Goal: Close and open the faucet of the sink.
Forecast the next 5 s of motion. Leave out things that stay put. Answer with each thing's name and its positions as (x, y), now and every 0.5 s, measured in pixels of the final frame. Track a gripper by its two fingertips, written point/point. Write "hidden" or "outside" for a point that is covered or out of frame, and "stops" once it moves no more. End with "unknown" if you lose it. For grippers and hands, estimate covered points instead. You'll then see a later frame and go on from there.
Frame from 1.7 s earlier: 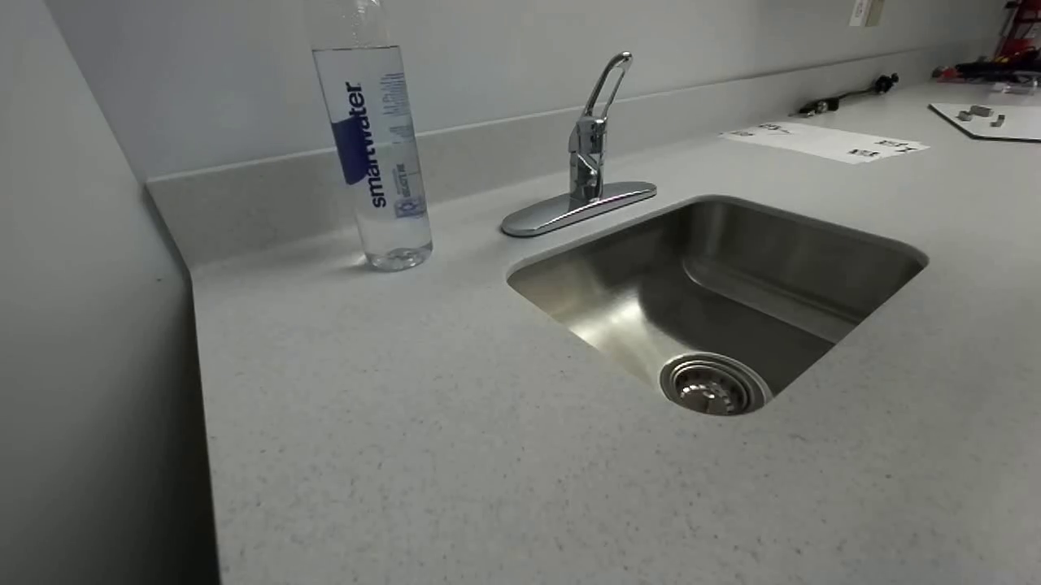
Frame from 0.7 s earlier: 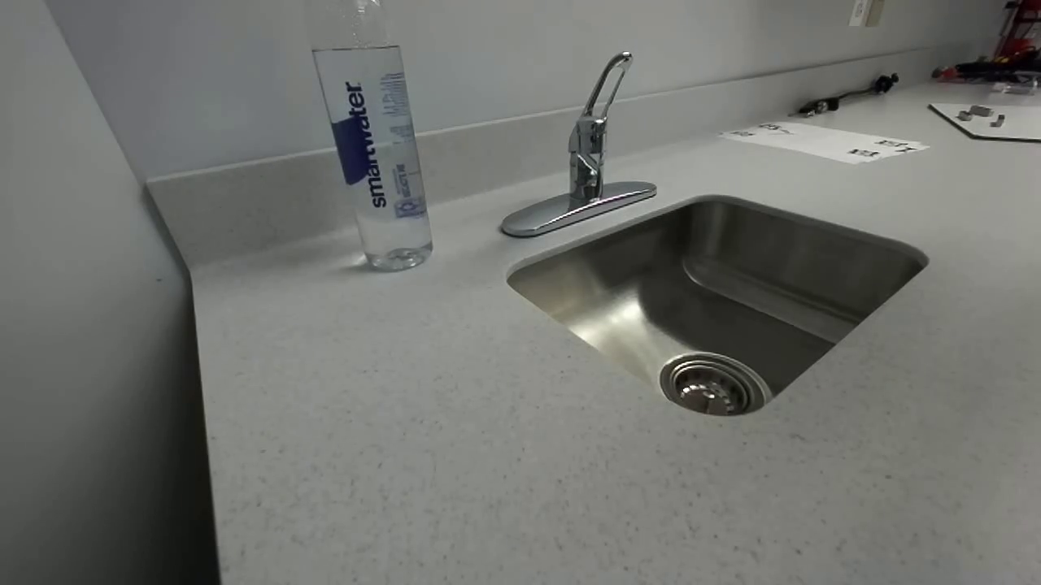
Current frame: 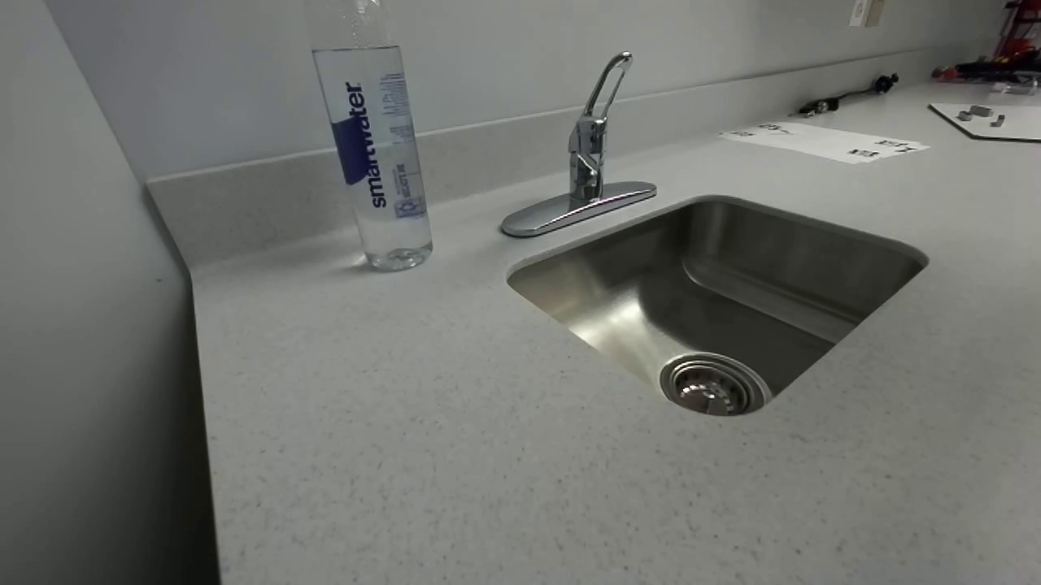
gripper: outside outside outside outside outside outside outside outside outside (907, 2)/(853, 6) (820, 28)/(761, 29)

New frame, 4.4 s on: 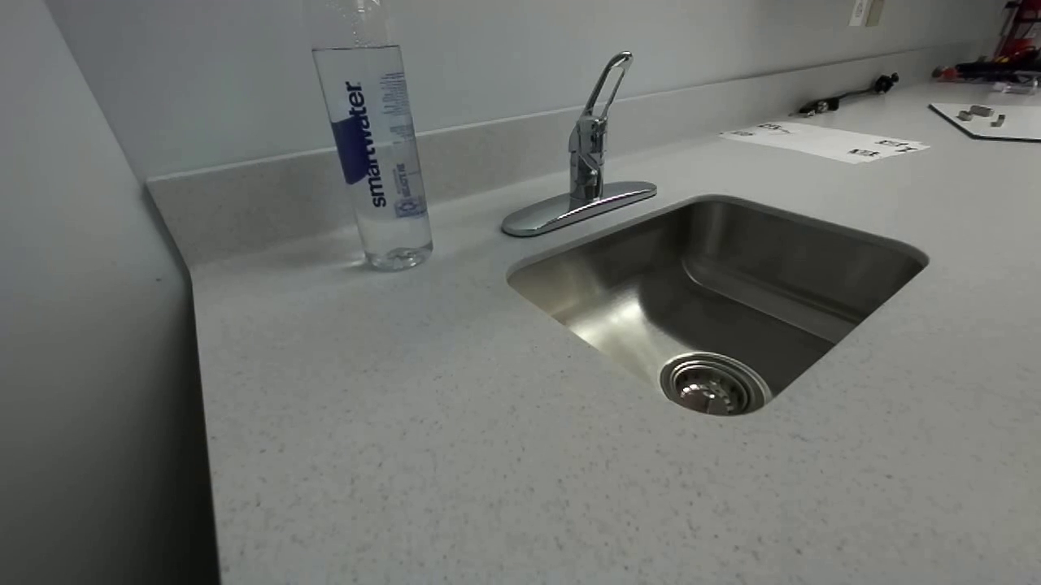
gripper: outside (837, 24)/(779, 26) (767, 38)/(702, 37) (722, 39)/(653, 36) (680, 28)/(610, 22) (643, 38)/(572, 28) (628, 40)/(554, 27) (627, 37)/(553, 22) (629, 37)/(555, 22) (645, 49)/(569, 39) (654, 47)/(577, 41)

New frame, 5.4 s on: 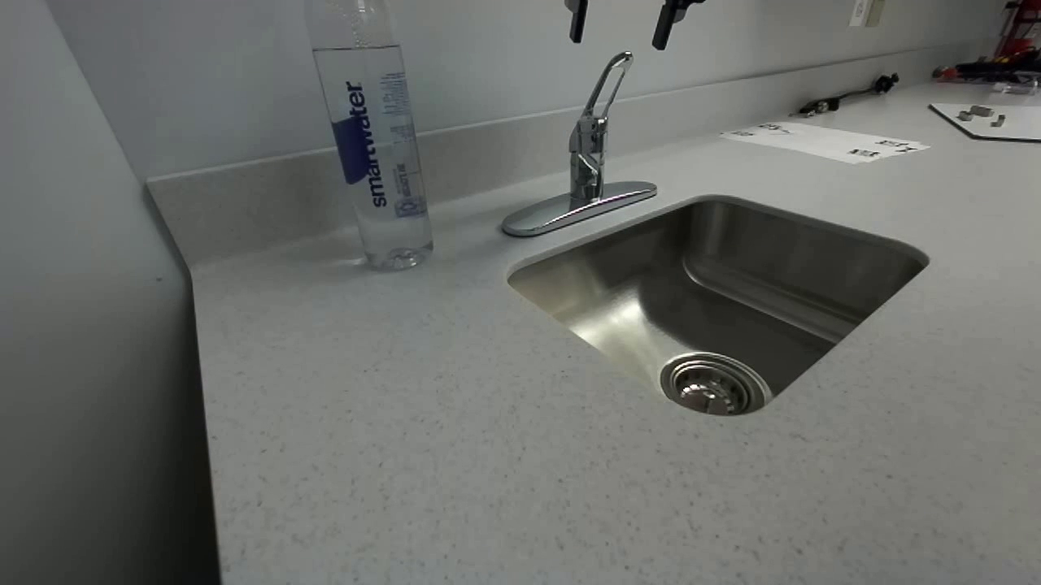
chrome faucet handle: (603, 98) (603, 98) (603, 98) (603, 98) (603, 98) (604, 99) (610, 102) (618, 119) stops
gripper: (656, 47)/(579, 41) (655, 48)/(579, 42) (651, 37)/(576, 28) (615, 62)/(547, 48) (596, 85)/(530, 67) (598, 92)/(529, 72) (612, 98)/(541, 82) (630, 131)/(557, 122) (625, 121)/(555, 111) (632, 88)/(565, 74) (642, 100)/(573, 89)

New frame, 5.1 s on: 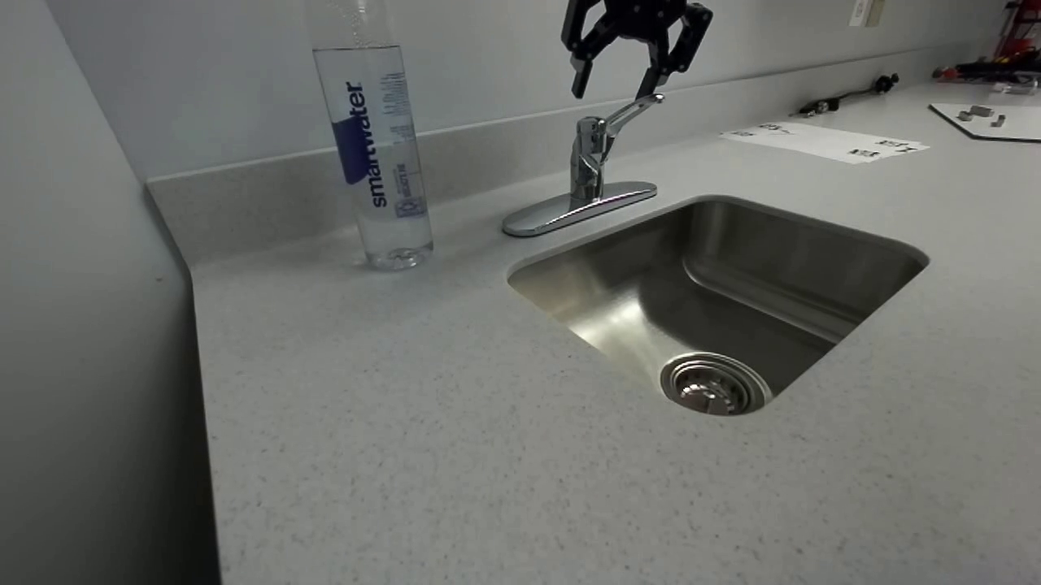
gripper: (638, 105)/(578, 95) (618, 109)/(598, 106) (615, 113)/(615, 113) (636, 121)/(635, 121) (639, 117)/(638, 117) (636, 102)/(635, 102) (630, 88)/(629, 88) (654, 46)/(653, 46) (640, 14)/(639, 13) outside outside

